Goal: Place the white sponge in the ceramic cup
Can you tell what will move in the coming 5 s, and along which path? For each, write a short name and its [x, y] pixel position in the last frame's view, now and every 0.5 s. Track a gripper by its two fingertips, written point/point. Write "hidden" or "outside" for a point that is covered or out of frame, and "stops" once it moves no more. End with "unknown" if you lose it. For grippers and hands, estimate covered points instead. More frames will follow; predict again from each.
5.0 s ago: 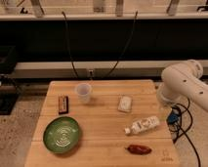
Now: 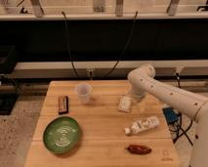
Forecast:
robot's right gripper: [139, 113]/[127, 97] [140, 113]/[127, 98] [140, 113]/[128, 99] [141, 114]/[128, 99] [141, 114]/[127, 100] [141, 115]/[127, 101] [140, 116]/[127, 102] [139, 116]/[128, 104] [140, 116]/[126, 102] [140, 117]/[127, 103] [139, 110]/[124, 98]

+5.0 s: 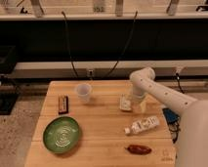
white sponge: [125, 103] [124, 103] [122, 102] [121, 102] [119, 101] [118, 101] [116, 100] [115, 100] [113, 99] [112, 99] [110, 98]
robot's right gripper: [139, 110]/[124, 98] [135, 107]/[119, 97] [134, 109]/[118, 99] [132, 109]/[119, 103] [129, 108]/[123, 104] [127, 106]/[125, 105] [125, 103]/[123, 102] [121, 99]/[119, 99] [116, 97]/[114, 97] [113, 95]/[111, 95] [105, 93]/[103, 93]

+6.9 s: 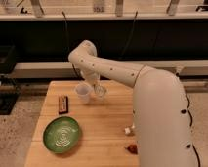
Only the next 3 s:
white sponge: [100, 91] [96, 85] [90, 81] [86, 83] [84, 87] stops
robot's right gripper: [95, 88]/[93, 88] [90, 82]/[88, 81] [84, 78]/[82, 77] [81, 79]/[79, 79] [80, 81]/[78, 81] [84, 83]/[72, 81] [89, 84]/[68, 80]

